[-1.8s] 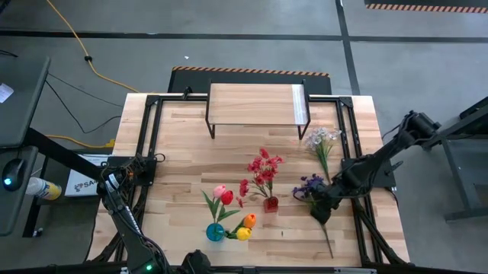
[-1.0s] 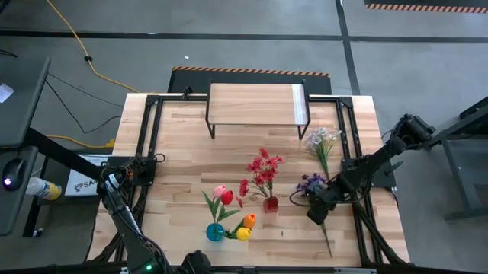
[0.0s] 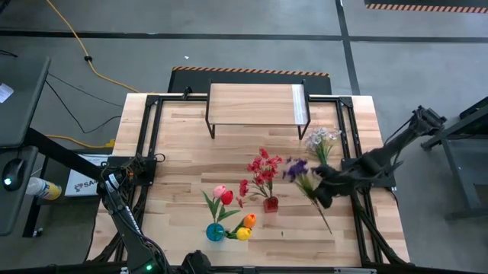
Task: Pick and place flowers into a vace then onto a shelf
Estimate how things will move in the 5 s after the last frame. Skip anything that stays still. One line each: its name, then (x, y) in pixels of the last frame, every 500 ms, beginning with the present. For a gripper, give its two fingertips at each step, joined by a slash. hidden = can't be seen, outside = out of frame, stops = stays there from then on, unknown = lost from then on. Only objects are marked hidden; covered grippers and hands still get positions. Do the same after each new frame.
purple flower bunch: (307, 188) (316, 155) (327, 164) (323, 172) (300, 177) (289, 182) (287, 187) (286, 192) (284, 200) (281, 209) (282, 210)
robot's right gripper: (310, 196)/(310, 196) (314, 168)/(314, 168) (326, 165)/(326, 165) (306, 186)/(306, 186) (285, 187)/(285, 187) (280, 184)/(280, 184) (281, 188)/(281, 188) (281, 192)/(281, 191) (283, 202)/(282, 197) (287, 212)/(283, 201) (299, 210)/(295, 199)

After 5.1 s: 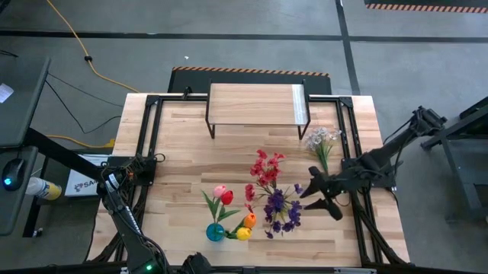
white flower bunch: (323, 152) (323, 152) (323, 152) (323, 152) (321, 154) (320, 158) (316, 163) (310, 153) (319, 134) (325, 149) (322, 164)
robot's right gripper: (303, 209)/(299, 199) (324, 191)/(328, 184) (316, 169)/(324, 165) (320, 161)/(328, 158) (318, 160)/(324, 158) (320, 161)/(321, 161) (316, 168)/(316, 168) (306, 162)/(306, 162) (309, 144)/(309, 144) (324, 163)/(324, 163) (310, 175)/(310, 175)

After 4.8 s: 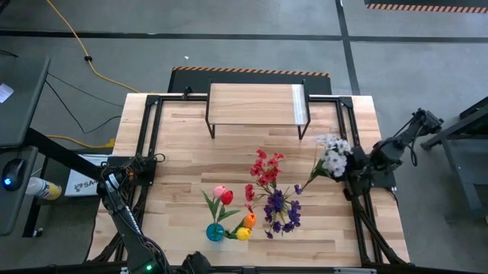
white flower bunch: (327, 163) (314, 166) (303, 169) (301, 167) (299, 166) (297, 165) (292, 169) (289, 175) (291, 179) (297, 181) (302, 184)
robot's right gripper: (316, 172)/(316, 172) (302, 177)/(302, 177) (291, 177)/(291, 177) (289, 176)/(289, 176) (288, 176)/(288, 176) (288, 176)/(288, 176) (283, 179)/(283, 179) (281, 182)/(281, 181) (282, 191)/(282, 186) (290, 192)/(289, 182) (298, 196)/(295, 184)

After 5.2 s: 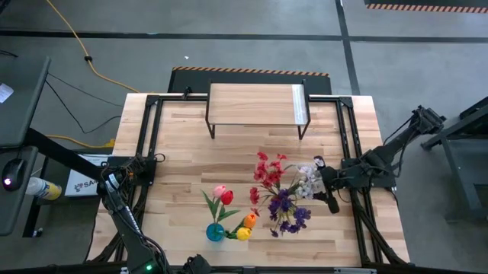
robot's right gripper: (302, 197)/(299, 185) (314, 199)/(310, 188) (320, 198)/(318, 188) (329, 206)/(327, 196) (327, 207)/(327, 197) (307, 215)/(306, 208) (293, 210)/(293, 200) (285, 205)/(287, 195) (279, 202)/(281, 192) (278, 203)/(279, 193) (275, 200)/(276, 190)

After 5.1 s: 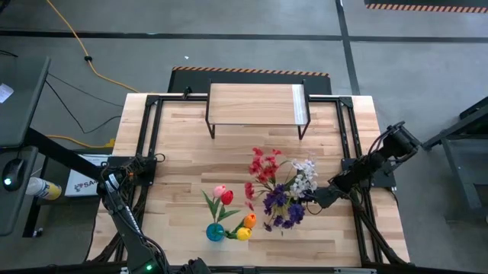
purple flower bunch: (283, 206) (283, 206) (280, 209) (276, 204) (273, 201) (275, 193) (284, 170) (299, 131) (288, 100) (277, 88) (275, 87)
white flower bunch: (300, 181) (300, 181) (297, 184) (293, 181) (291, 179) (295, 173) (307, 153) (328, 118) (320, 84) (307, 74) (304, 74)
red flower bunch: (263, 176) (263, 176) (260, 177) (258, 171) (257, 167) (261, 157) (274, 130) (297, 90) (285, 58) (272, 51) (269, 52)
red vase: (275, 204) (275, 204) (272, 205) (270, 203) (269, 202) (270, 196) (274, 175) (285, 135) (287, 110) (283, 103) (282, 104)
robot's right gripper: (275, 199)/(276, 189) (274, 200)/(275, 190) (271, 202)/(272, 191) (265, 201)/(266, 191) (265, 198)/(266, 190) (264, 195)/(265, 188) (270, 169)/(272, 162) (287, 128)/(290, 121) (283, 98)/(287, 91) (280, 93)/(283, 87) (277, 96)/(281, 90)

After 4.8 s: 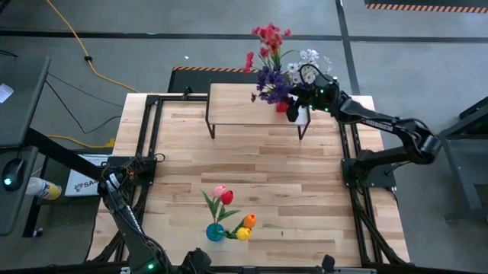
white flower bunch: (303, 74) (304, 74) (305, 74) (306, 73) (307, 73) (308, 74) (310, 75) stops
red flower bunch: (268, 52) (271, 52) (274, 52) (278, 51) stops
robot's right gripper: (278, 95)/(281, 89) (279, 98)/(282, 91) (279, 99)/(283, 92) (279, 101)/(283, 91) (279, 102)/(285, 91) (280, 102)/(286, 90) (285, 101)/(291, 89) (293, 99)/(300, 86) (308, 104)/(315, 91) (317, 122)/(317, 107) (352, 143)/(341, 124)

